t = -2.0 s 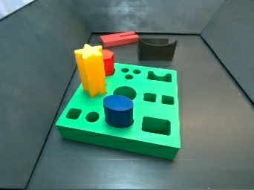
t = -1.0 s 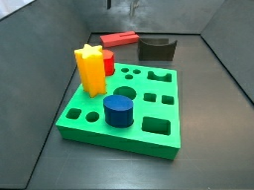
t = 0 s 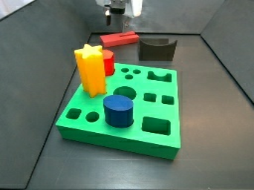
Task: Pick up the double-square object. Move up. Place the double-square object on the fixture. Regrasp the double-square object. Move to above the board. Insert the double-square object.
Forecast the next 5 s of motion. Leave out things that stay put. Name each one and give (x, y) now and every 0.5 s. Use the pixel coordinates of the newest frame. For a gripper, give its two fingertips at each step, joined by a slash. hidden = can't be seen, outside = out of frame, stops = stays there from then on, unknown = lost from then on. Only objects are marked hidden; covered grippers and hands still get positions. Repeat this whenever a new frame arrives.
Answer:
red double-square slotted block: (119, 39) (119, 39) (119, 39) (119, 39) (118, 39) (118, 39) (119, 35) (119, 27) (119, 16) (119, 6) (120, 1)
gripper: (124, 32)/(110, 26) (126, 34)/(114, 28) (126, 40)/(115, 33) (124, 44)/(115, 37) (120, 43)/(116, 39) (121, 43)/(116, 40) (123, 40)/(118, 37) (122, 31)/(117, 29) (123, 22)/(118, 20) (123, 11)/(117, 9) outside

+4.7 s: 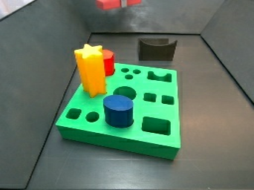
red double-square slotted block: (119, 2) (121, 1) (123, 0) (142, 0) (157, 0) (164, 0) (162, 0) (161, 5) (159, 22) (159, 38) (159, 41)
gripper: (122, 7)/(117, 5) outside outside outside outside (168, 5)/(156, 6) (168, 5)/(156, 6) (167, 8)/(155, 8) (165, 29)/(153, 29) (164, 44)/(153, 44) (169, 45)/(149, 44)

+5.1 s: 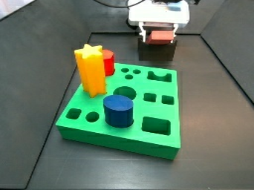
gripper: (171, 45)/(147, 44) (175, 29)/(150, 29) (180, 11)/(152, 9) outside outside outside outside outside outside outside (177, 22)/(150, 23)

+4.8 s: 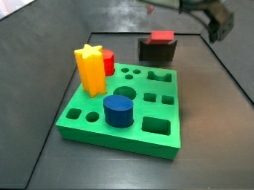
red double-square slotted block: (159, 42) (163, 34) (166, 26) (175, 9) (179, 0) hidden (141, 0) (122, 0) (121, 0) (133, 1) (148, 10)
gripper: (178, 14)/(150, 14) (175, 34)/(149, 35) (171, 30)/(160, 30) (183, 7)/(171, 7) outside outside outside outside outside outside outside

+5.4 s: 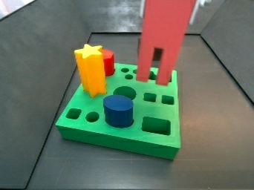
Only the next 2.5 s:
red double-square slotted block: (164, 35) (173, 53) (171, 58) (169, 62) (171, 63) (160, 81)
green board with shaped holes: (124, 108) (124, 108) (124, 108) (124, 108) (124, 108) (118, 109)
blue oval peg: (118, 111) (118, 111) (118, 111) (118, 111) (118, 111) (112, 111)
gripper: (179, 21)/(155, 18) (186, 40)/(164, 37) (181, 48)/(160, 45) (181, 51)/(160, 48) (183, 52)/(162, 49) (174, 72)/(154, 68)

